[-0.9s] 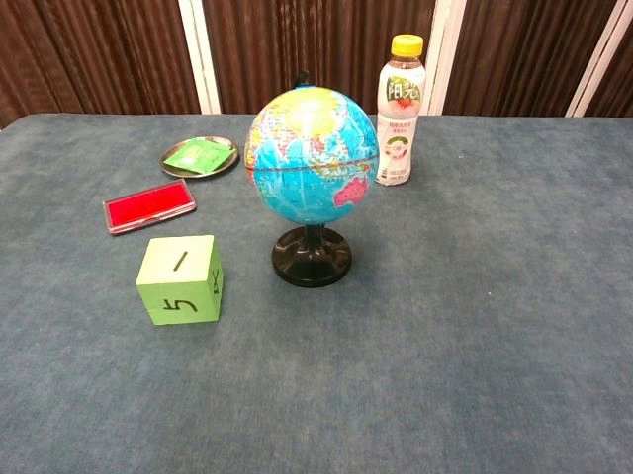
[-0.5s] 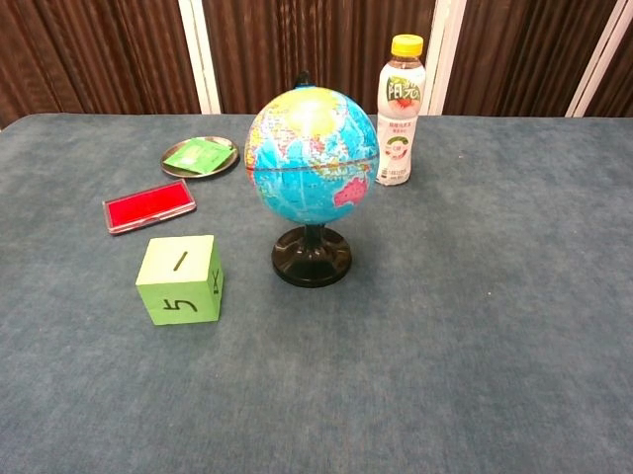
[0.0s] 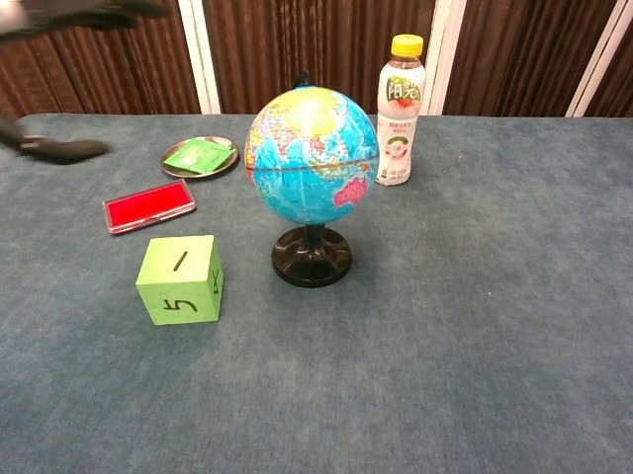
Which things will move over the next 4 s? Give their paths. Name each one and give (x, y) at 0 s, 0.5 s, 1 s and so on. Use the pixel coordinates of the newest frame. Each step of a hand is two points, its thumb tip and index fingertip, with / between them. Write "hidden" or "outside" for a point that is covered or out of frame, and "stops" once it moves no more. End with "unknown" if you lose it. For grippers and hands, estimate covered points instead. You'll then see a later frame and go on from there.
five-fingered robot hand: (105, 148)/(164, 11) (343, 141)/(410, 13) (361, 152)/(417, 40) (325, 158)/(375, 55) (267, 158)/(316, 53) (319, 147)/(375, 36) (356, 145)/(401, 49) (271, 149)/(322, 47) (195, 121)/(240, 7)

